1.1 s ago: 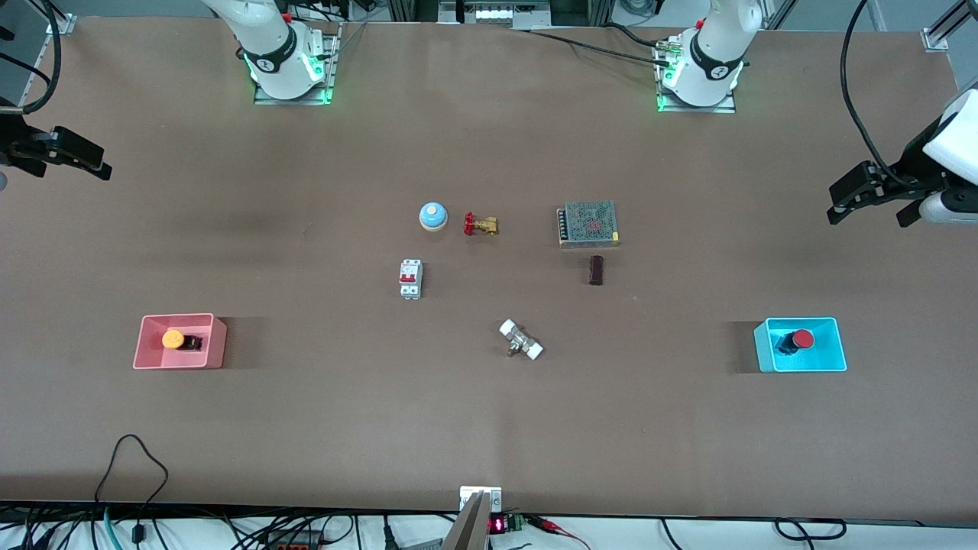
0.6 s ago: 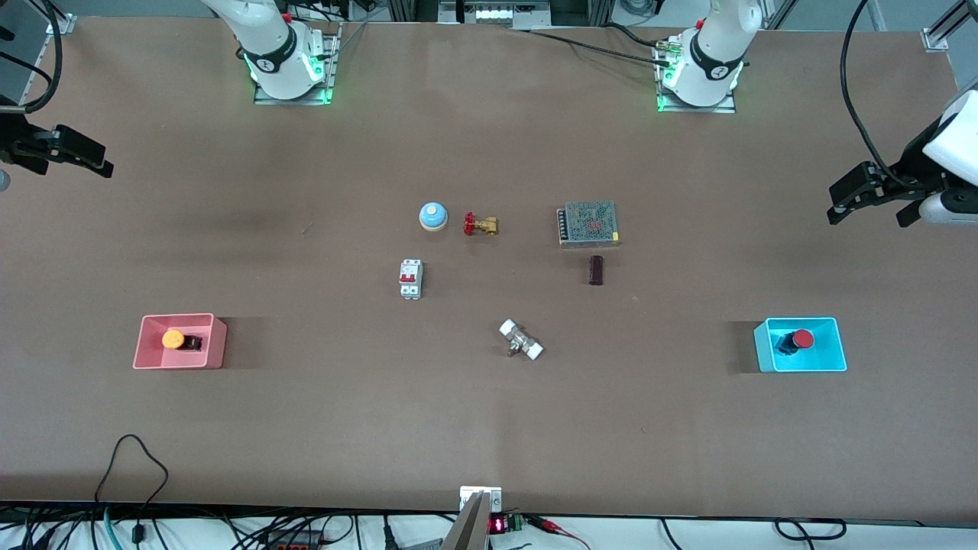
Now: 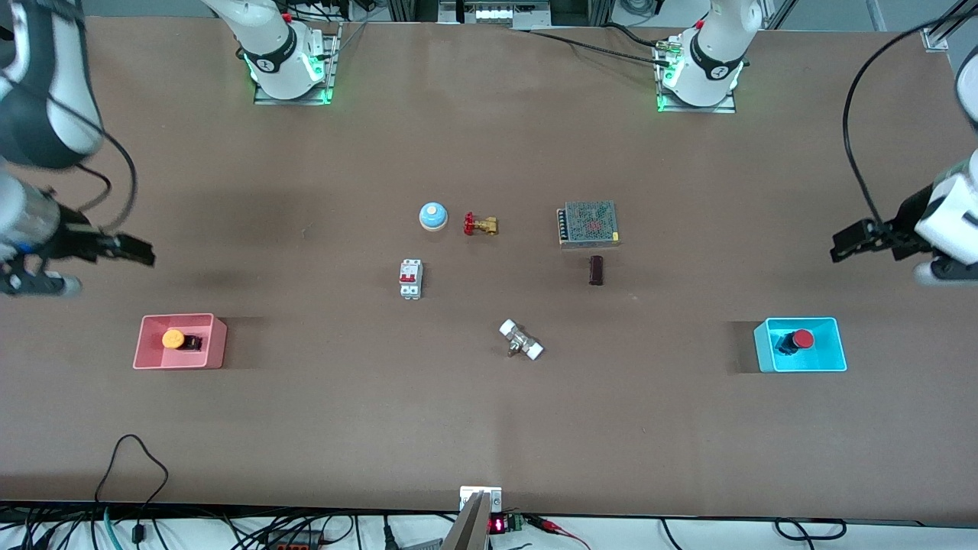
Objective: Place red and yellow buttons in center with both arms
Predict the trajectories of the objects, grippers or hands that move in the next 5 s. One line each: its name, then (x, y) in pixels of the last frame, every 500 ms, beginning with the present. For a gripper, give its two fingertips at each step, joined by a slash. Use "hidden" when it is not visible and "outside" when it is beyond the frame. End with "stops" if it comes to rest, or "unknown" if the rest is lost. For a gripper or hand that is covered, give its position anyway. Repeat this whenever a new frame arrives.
yellow push button: (180, 339) (180, 339) (180, 339) (180, 339) (180, 339) (180, 339) (184, 336) (190, 329) (275, 327) (342, 324) (353, 319)
red push button: (796, 341) (796, 341) (796, 341) (796, 341) (796, 341) (796, 341) (787, 335) (768, 324) (728, 314) (679, 311) (651, 307)
robot's left gripper: (834, 258)/(891, 257) (821, 302)/(873, 299) (804, 331)/(850, 328) (791, 336)/(835, 334) (787, 340)/(824, 339) (789, 341)/(810, 341) (803, 334)/(823, 334) (781, 320)/(803, 319) (720, 309)/(740, 308) (670, 308)/(689, 306) (641, 304)/(659, 302)
robot's right gripper: (98, 259)/(150, 262) (132, 313)/(180, 315) (145, 334)/(189, 334) (152, 338)/(196, 337) (157, 339)/(200, 337) (166, 342)/(195, 340) (162, 345)/(181, 343) (154, 328)/(175, 325) (270, 332)/(289, 328) (335, 328)/(353, 326) (344, 323)/(362, 323)

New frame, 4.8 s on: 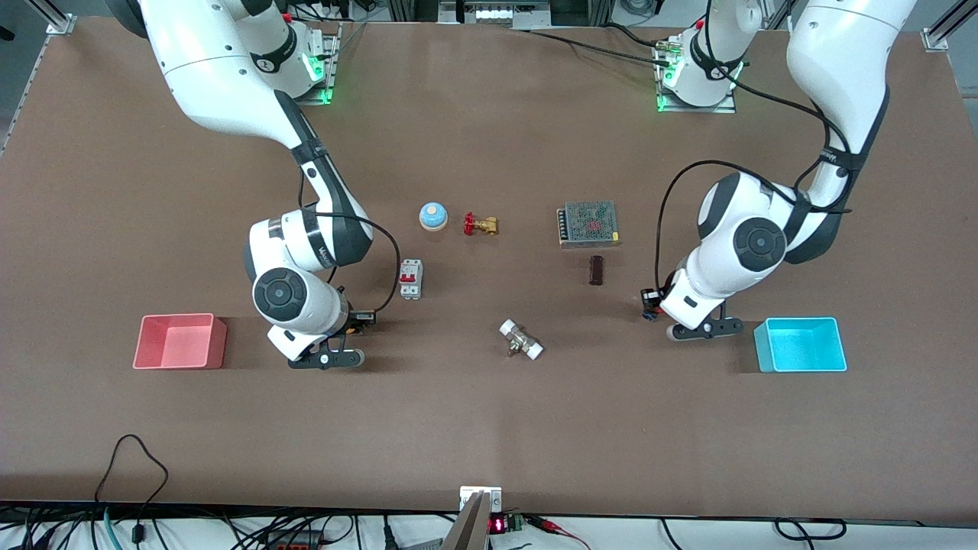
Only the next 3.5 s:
robot's left gripper: (649, 306)/(667, 304) (638, 303)/(657, 301) (640, 315)/(679, 310) (696, 309)/(743, 302) (755, 297)/(808, 290) (799, 259)/(859, 256) (843, 218)/(908, 216) (847, 201)/(913, 199)
robot's right gripper: (342, 325)/(360, 325) (345, 321)/(362, 321) (327, 327)/(366, 328) (252, 304)/(303, 308) (155, 262)/(210, 270) (37, 204)/(97, 209) (55, 187)/(113, 190) (52, 184)/(110, 187)

